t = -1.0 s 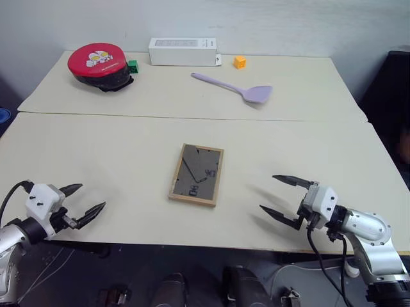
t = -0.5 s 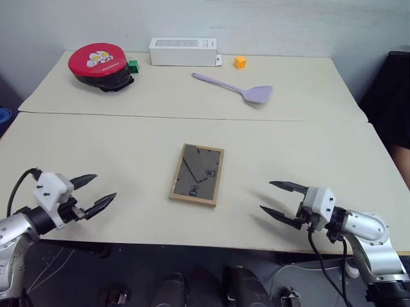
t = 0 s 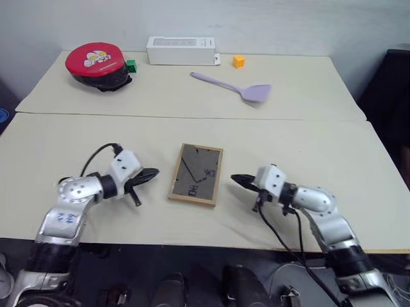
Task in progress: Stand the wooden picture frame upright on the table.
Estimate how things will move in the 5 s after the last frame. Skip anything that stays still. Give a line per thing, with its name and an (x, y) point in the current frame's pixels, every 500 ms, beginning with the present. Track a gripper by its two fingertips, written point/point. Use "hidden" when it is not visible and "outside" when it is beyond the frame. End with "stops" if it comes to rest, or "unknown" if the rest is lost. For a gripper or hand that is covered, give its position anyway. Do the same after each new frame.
wooden picture frame: (197, 175) (198, 173) (199, 175) (200, 175) (200, 175) (202, 175) (197, 171) (186, 164) (192, 157) (195, 159) (199, 159)
left gripper: (158, 170)/(160, 171) (176, 173)/(176, 175) (172, 177)/(172, 179) (159, 184)/(162, 181) (174, 197)/(184, 189) (178, 191)/(189, 183) (179, 188)/(188, 182) (177, 185)/(181, 182) (180, 187)/(184, 183) (183, 188)/(186, 185) (184, 185)/(188, 182)
right gripper: (231, 176)/(231, 177) (222, 171)/(222, 172) (226, 175)/(226, 177) (239, 184)/(239, 185) (232, 186)/(232, 187) (227, 190)/(227, 191) (233, 187)/(232, 190) (244, 182)/(243, 187) (207, 140)/(201, 169) (193, 149)/(181, 184) (215, 152)/(212, 187)

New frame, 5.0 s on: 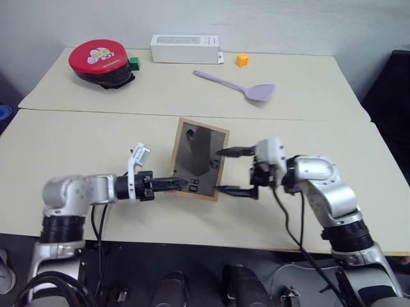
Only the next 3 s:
wooden picture frame: (199, 159) (193, 173) (196, 171) (204, 168) (222, 155) (244, 139) (265, 123)
left gripper: (184, 185)/(188, 182) (179, 190)/(184, 186) (181, 187)/(186, 184) (171, 183)/(175, 172) (150, 166)/(155, 170) (154, 161)/(162, 177) (158, 156)/(170, 184)
right gripper: (215, 152)/(212, 187) (223, 147)/(222, 177) (212, 152)/(216, 164) (217, 150)/(222, 161) (232, 146)/(232, 158) (247, 145)/(240, 155) (261, 143)/(247, 152)

